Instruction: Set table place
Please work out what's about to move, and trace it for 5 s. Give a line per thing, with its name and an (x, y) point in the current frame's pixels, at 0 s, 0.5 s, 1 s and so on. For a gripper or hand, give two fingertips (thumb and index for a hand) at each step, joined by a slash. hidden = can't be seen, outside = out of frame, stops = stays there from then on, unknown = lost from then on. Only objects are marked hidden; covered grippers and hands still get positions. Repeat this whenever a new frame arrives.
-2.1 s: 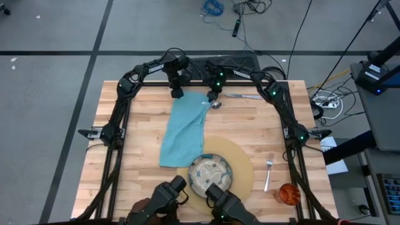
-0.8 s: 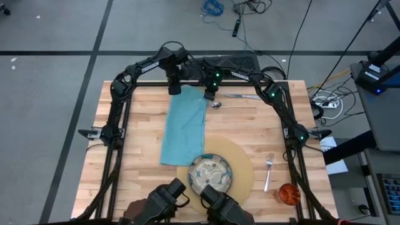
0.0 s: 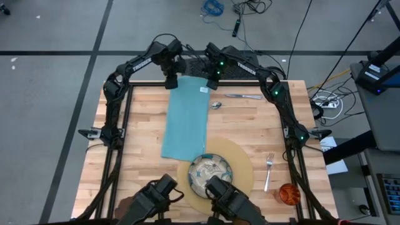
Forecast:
teal cloth napkin: (186, 119) (188, 114) (189, 111) (189, 102) (188, 104) (187, 106) (186, 110) (186, 116) stops
hand on the left: (151, 209)/(145, 199) (150, 207)/(144, 197) (153, 206)/(147, 196) (153, 205)/(147, 194) (150, 212)/(145, 202) (146, 219)/(140, 211) (141, 224)/(135, 219) outside outside outside outside
hand on the right: (230, 213)/(239, 204) (233, 211)/(241, 201) (233, 210)/(242, 200) (234, 209)/(243, 199) (232, 215)/(241, 206) (227, 221)/(236, 214) (223, 224)/(231, 220) outside outside outside outside
robot's left gripper: (176, 82)/(176, 82) (174, 77)/(174, 77) (177, 75)/(177, 75) (176, 71)/(176, 71) (175, 75)/(175, 75) (172, 80)/(172, 80) (171, 86)/(171, 86) (167, 97)/(167, 97) (169, 104)/(169, 104) (169, 112)/(169, 112) (173, 118)/(173, 118)
robot's right gripper: (210, 84)/(210, 84) (209, 77)/(209, 77) (209, 74)/(209, 74) (211, 70)/(211, 70) (208, 77)/(208, 77) (206, 83)/(206, 83) (203, 84)/(203, 84) (205, 98)/(205, 98) (206, 106)/(206, 106) (203, 113)/(203, 113) (200, 118)/(200, 118)

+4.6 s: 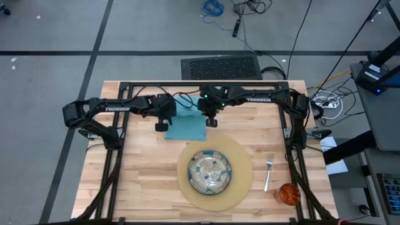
robot's left gripper: (170, 114)/(170, 114) (171, 118)/(171, 118) (169, 122)/(169, 122) (170, 125)/(170, 125) (171, 127)/(170, 130) (168, 130)/(167, 137) (165, 131)/(164, 137) (173, 124)/(173, 131) (174, 129)/(173, 135) (179, 118)/(180, 125) (181, 120)/(182, 126)
robot's right gripper: (203, 114)/(203, 114) (200, 119)/(200, 119) (201, 120)/(201, 120) (204, 125)/(204, 125) (202, 128)/(202, 128) (203, 133)/(203, 129) (202, 132)/(201, 128) (198, 130)/(197, 126) (198, 130)/(198, 126) (199, 126)/(199, 122) (203, 115)/(204, 111)

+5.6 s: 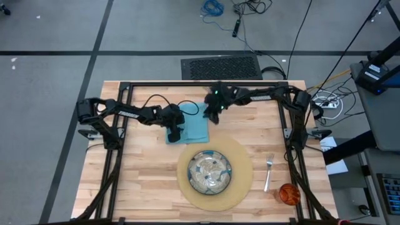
teal cloth napkin: (187, 123) (186, 126) (186, 128) (186, 129) stops
robot's left gripper: (183, 124)/(183, 131) (181, 128)/(182, 135) (181, 132)/(181, 138) stops
robot's right gripper: (203, 116)/(204, 113) (205, 110)/(207, 107) (205, 112)/(207, 109) (204, 114)/(205, 112) (203, 114)/(203, 114) (199, 109)/(199, 109) (197, 107)/(197, 107) (203, 112)/(203, 111) (204, 111)/(206, 107) (203, 115)/(205, 112) (200, 118)/(202, 115)

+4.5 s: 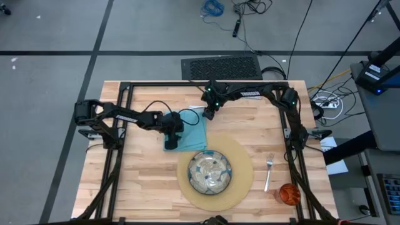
robot's left gripper: (180, 134)/(180, 140) (180, 135)/(179, 141) (180, 135)/(179, 141) (180, 135)/(179, 141) (181, 135)/(181, 141) (181, 135)/(181, 141) (181, 135)/(181, 141) (181, 134)/(181, 141) (180, 126)/(183, 131) (177, 124)/(180, 129) (160, 127)/(162, 133)
robot's right gripper: (203, 115)/(205, 112) (200, 118)/(202, 115) (201, 117)/(202, 115) (198, 114)/(198, 114) (194, 114)/(194, 114) (187, 114)/(187, 114) (190, 115)/(191, 113) (199, 107)/(200, 103) (212, 114)/(214, 110) (211, 131)/(211, 127) (199, 141)/(200, 137)

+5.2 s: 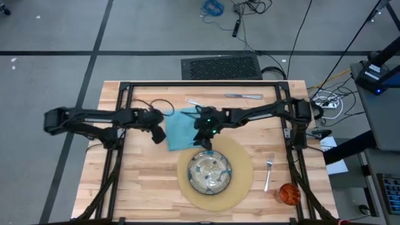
teal cloth napkin: (187, 129) (187, 129) (187, 129) (187, 128) (188, 128) (189, 128) (189, 128) (190, 128) (193, 127) (197, 127) (200, 127)
robot's left gripper: (159, 125)/(162, 130) (161, 120)/(165, 120) (161, 121)/(165, 121) (164, 121)/(168, 121) (169, 121)/(173, 121) (175, 121)/(176, 121) (178, 122)/(178, 122) (178, 123)/(178, 123) (183, 118)/(183, 118) (193, 119)/(193, 119) (194, 117)/(194, 117)
robot's right gripper: (194, 144)/(194, 140) (180, 141)/(181, 137) (171, 143)/(173, 138) (164, 146)/(167, 141) (163, 150)/(167, 145) (171, 148)/(173, 144) (180, 137)/(181, 135) (193, 134)/(193, 133) (196, 136)/(197, 135) (202, 135)/(203, 134) (206, 132)/(207, 131)

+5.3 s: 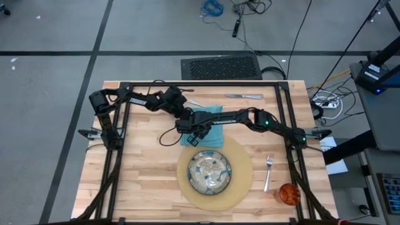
robot's left gripper: (192, 119)/(192, 119) (190, 119)/(190, 119) (189, 119)/(189, 119) (188, 119)/(188, 119) (188, 119)/(188, 119) (189, 120)/(189, 120) (189, 120)/(189, 120) (189, 121)/(189, 121) (186, 120)/(186, 121) (183, 117)/(186, 121) (181, 113)/(185, 118)
robot's right gripper: (205, 132)/(206, 131) (204, 127)/(206, 126) (211, 131)/(212, 129) (210, 127)/(212, 126) (189, 132)/(191, 130) (166, 145)/(168, 142) (169, 145)/(172, 143) (173, 147)/(175, 144) (174, 149)/(175, 146) (184, 140)/(186, 137) (204, 119)/(206, 117)

